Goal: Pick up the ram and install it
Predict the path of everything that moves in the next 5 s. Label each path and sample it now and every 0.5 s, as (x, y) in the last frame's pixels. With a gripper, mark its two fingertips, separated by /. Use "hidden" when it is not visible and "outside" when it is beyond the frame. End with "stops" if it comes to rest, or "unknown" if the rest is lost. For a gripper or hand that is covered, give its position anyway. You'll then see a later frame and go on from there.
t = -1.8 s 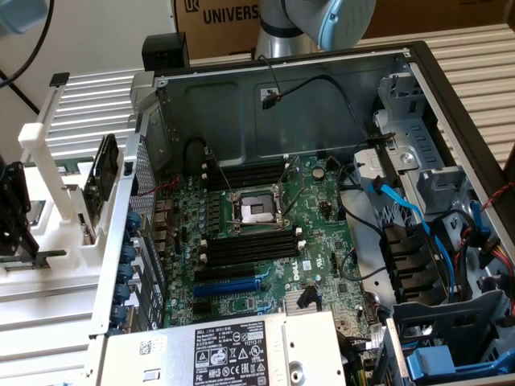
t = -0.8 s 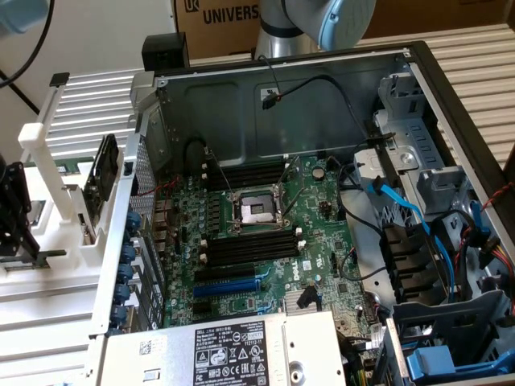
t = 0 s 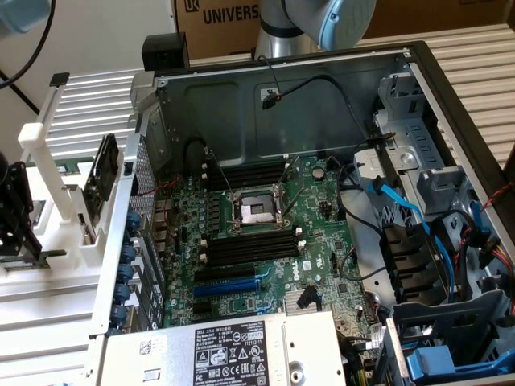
green RAM stick: (27, 261) (27, 261) (27, 261) (27, 261) (27, 261) (27, 260) (26, 259) (25, 256) (22, 249) (16, 238) (9, 224)
black robot gripper: (33, 261)/(38, 249) (33, 261)/(38, 249) (33, 261)/(38, 249) (33, 261)/(38, 249) (33, 261)/(38, 249) (34, 259)/(37, 251) (35, 257)/(37, 253) (33, 254)/(35, 250) (28, 247)/(30, 243) (19, 235)/(21, 232) (9, 221)/(11, 218)

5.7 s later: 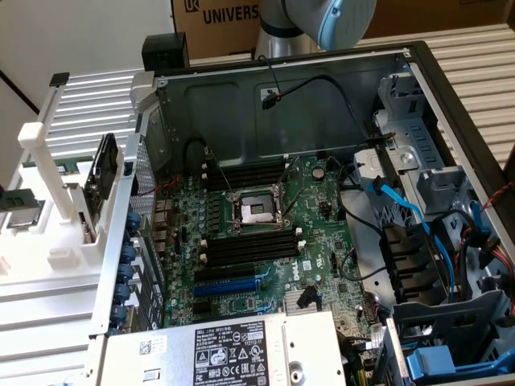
green RAM stick: (3, 202) (2, 185) (1, 169) (1, 155) (1, 144) (2, 136) (4, 130) (8, 128) (17, 126) (28, 123) (43, 115)
black robot gripper: (0, 199)/(0, 196) (0, 183)/(0, 179) (0, 166)/(0, 163) (0, 151)/(0, 148) (0, 141)/(0, 137) (0, 132)/(0, 129) (1, 125)/(2, 122) (8, 123)/(10, 120) (20, 121)/(22, 118) (36, 119)/(37, 116) (51, 111)/(53, 108)

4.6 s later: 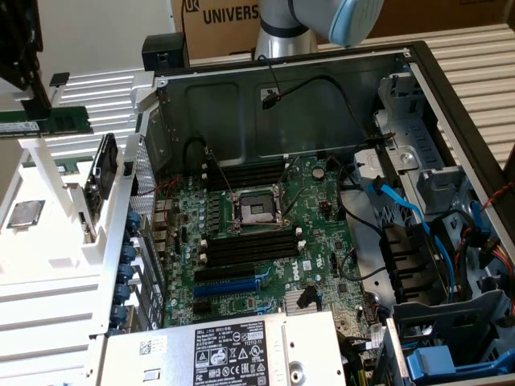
green RAM stick: (31, 123) (46, 113) (61, 104) (76, 96) (92, 94) (109, 93) (127, 92) (140, 91) (153, 91) (167, 93) (182, 96)
black robot gripper: (39, 119)/(40, 116) (55, 109)/(56, 106) (71, 100)/(72, 97) (87, 92)/(89, 89) (105, 89)/(105, 86) (122, 89)/(123, 86) (139, 87)/(140, 84) (152, 86)/(153, 83) (165, 86)/(166, 83) (180, 88)/(180, 85) (194, 91)/(194, 88)

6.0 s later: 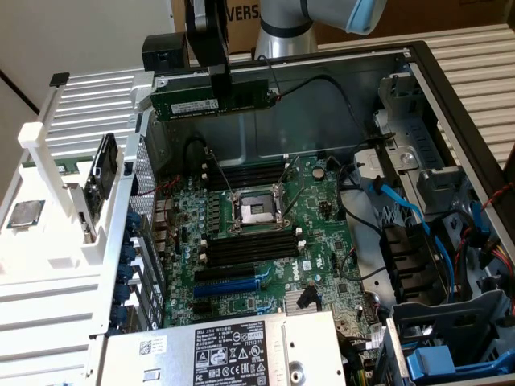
green RAM stick: (211, 101) (218, 107) (225, 113) (232, 119) (239, 126) (241, 127) (241, 127) (241, 127) (241, 126) (240, 130) (239, 137)
black robot gripper: (222, 96)/(222, 93) (229, 103)/(229, 100) (237, 109)/(237, 106) (244, 115)/(244, 112) (251, 122)/(251, 119) (253, 123)/(253, 120) (253, 123)/(253, 120) (253, 123)/(253, 120) (252, 122)/(252, 119) (251, 126)/(251, 123) (250, 133)/(250, 130)

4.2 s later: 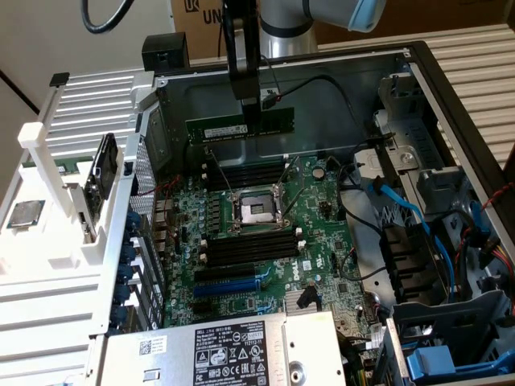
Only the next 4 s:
green RAM stick: (241, 126) (240, 133) (240, 138) (241, 140) (242, 142) (244, 151) (246, 159) (247, 168) (249, 176)
black robot gripper: (252, 122)/(252, 119) (251, 129)/(251, 126) (251, 134)/(251, 131) (252, 137)/(252, 134) (253, 139)/(253, 136) (255, 148)/(255, 145) (256, 157)/(256, 153) (258, 165)/(258, 162) (259, 174)/(259, 171)

